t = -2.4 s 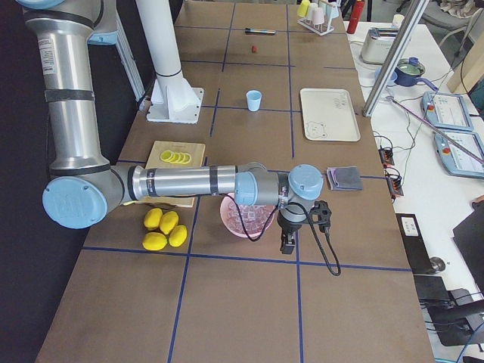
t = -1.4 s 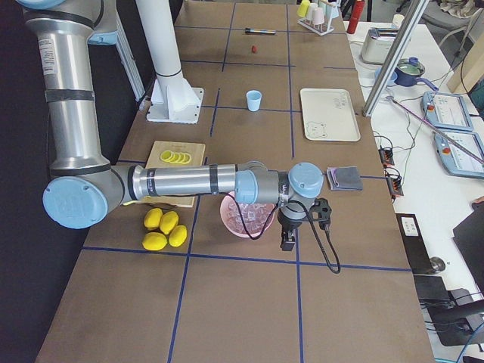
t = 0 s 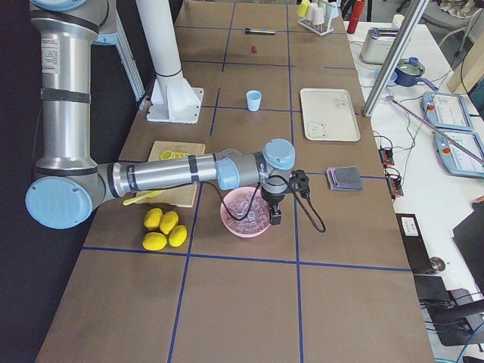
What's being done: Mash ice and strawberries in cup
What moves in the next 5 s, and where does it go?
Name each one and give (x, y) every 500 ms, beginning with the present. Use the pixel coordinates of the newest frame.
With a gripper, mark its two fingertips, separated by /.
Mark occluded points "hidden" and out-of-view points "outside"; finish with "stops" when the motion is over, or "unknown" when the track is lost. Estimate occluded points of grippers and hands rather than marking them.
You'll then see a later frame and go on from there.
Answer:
clear ice cube: (245, 220) (245, 220) (245, 220) (245, 220) (245, 220) (245, 220) (245, 220) (244, 219) (242, 214) (239, 208) (249, 175)
robot's right gripper: (269, 200)/(274, 222) (247, 195)/(253, 215) (240, 197)/(246, 216) (237, 201)/(243, 219) (235, 205)/(243, 222) (235, 209)/(243, 225) (234, 209)/(242, 224) (235, 213)/(240, 222) (236, 217)/(238, 221) (233, 206)/(235, 211) (244, 173)/(245, 178)

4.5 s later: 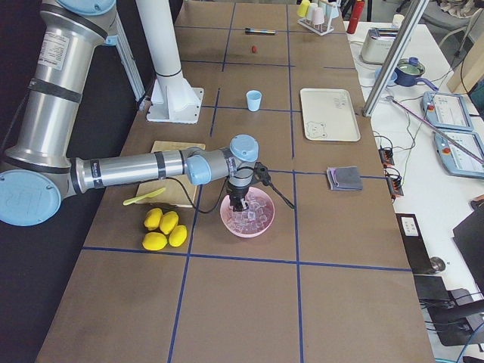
clear ice cube: (239, 208) (250, 173) (248, 141) (244, 108) hidden hidden hidden hidden hidden hidden hidden
robot's right gripper: (233, 205)/(235, 209) (245, 170)/(245, 175) (254, 125)/(253, 130) (247, 99)/(246, 103) (245, 88)/(244, 92) (251, 89)/(249, 92) (251, 86)/(248, 94) (251, 81)/(247, 95) (257, 87)/(252, 103) (256, 123)/(252, 141) (254, 165)/(250, 184)

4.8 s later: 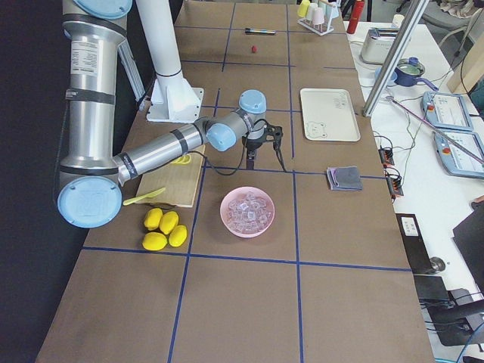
clear ice cube: (248, 219) (248, 219) (248, 219) (248, 219) (248, 219) (248, 219) (248, 218) (248, 218) (255, 208) (265, 169) (260, 129)
robot's right gripper: (254, 150)/(251, 169) (252, 186)/(248, 206) (254, 202)/(250, 222) (254, 203)/(251, 224) (251, 203)/(249, 221) (251, 206)/(249, 221) (251, 207)/(249, 221) (250, 212)/(250, 217) (258, 205)/(257, 210) (272, 167)/(271, 172) (263, 114)/(262, 118)

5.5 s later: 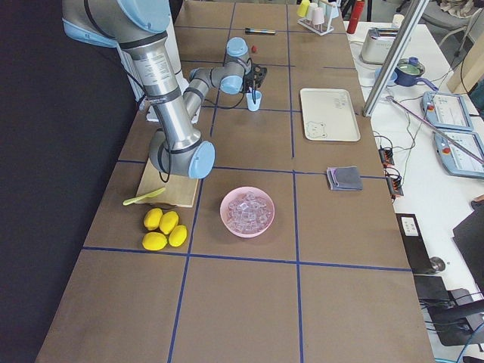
robot's right gripper: (250, 88)/(248, 92) (249, 88)/(247, 91) (250, 87)/(248, 92) (253, 84)/(248, 95) (262, 96)/(255, 108) (256, 132)/(252, 146) (247, 167)/(251, 182) (241, 180)/(251, 194) (237, 184)/(248, 199) (236, 193)/(248, 207) (236, 196)/(247, 210)

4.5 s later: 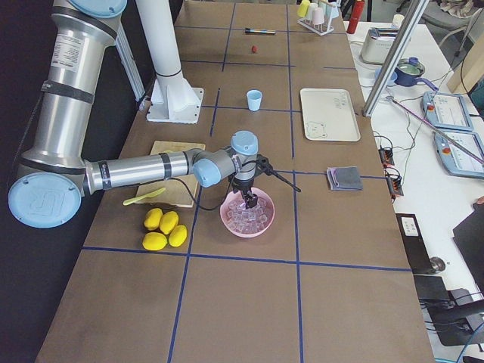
clear ice cube: (249, 209) (249, 209) (249, 209) (250, 204) (256, 174) (263, 145) (259, 120) (255, 96) hidden hidden hidden
robot's left gripper: outside/(269, 0) outside/(269, 0) outside/(269, 0) outside/(269, 0) outside/(269, 0) outside/(269, 0) outside/(267, 1) (266, 3)/(263, 5) (264, 9)/(263, 11) (262, 21)/(263, 24) (259, 35)/(260, 41)
robot's right gripper: (236, 193)/(248, 207) (236, 196)/(247, 211) (239, 199)/(249, 212) (241, 204)/(246, 210) (247, 193)/(250, 197) (263, 143)/(263, 147) (261, 103)/(260, 107) (256, 90)/(255, 94) (255, 90)/(254, 94) (256, 81)/(252, 94) (263, 90)/(258, 107)

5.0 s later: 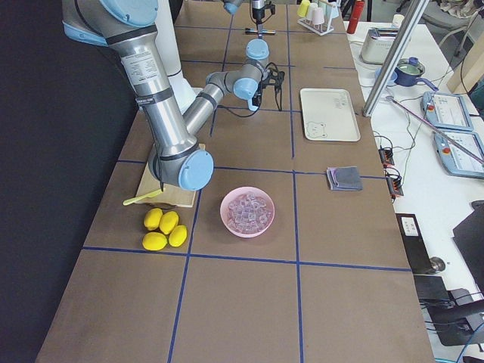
red strawberry: hidden (254, 49) (254, 49) (253, 49) (255, 57) (257, 70) (259, 83) hidden hidden hidden hidden
robot's left gripper: (259, 34)/(260, 39) (255, 43)/(255, 49) (253, 45)/(253, 52) (253, 49)/(253, 51) (256, 51)/(256, 53) (255, 65)/(255, 67) (260, 83)/(260, 86) (258, 87)/(258, 91) (254, 90)/(254, 94) (254, 83)/(254, 90) (254, 58)/(251, 65)
robot's right gripper: (263, 88)/(257, 105) (262, 103)/(258, 120) (262, 106)/(257, 122) (262, 106)/(257, 122) (261, 109)/(257, 125) (256, 118)/(253, 135) (250, 129)/(248, 147) (250, 131)/(248, 148) (250, 131)/(248, 148) (250, 132)/(248, 149) (252, 144)/(252, 162)

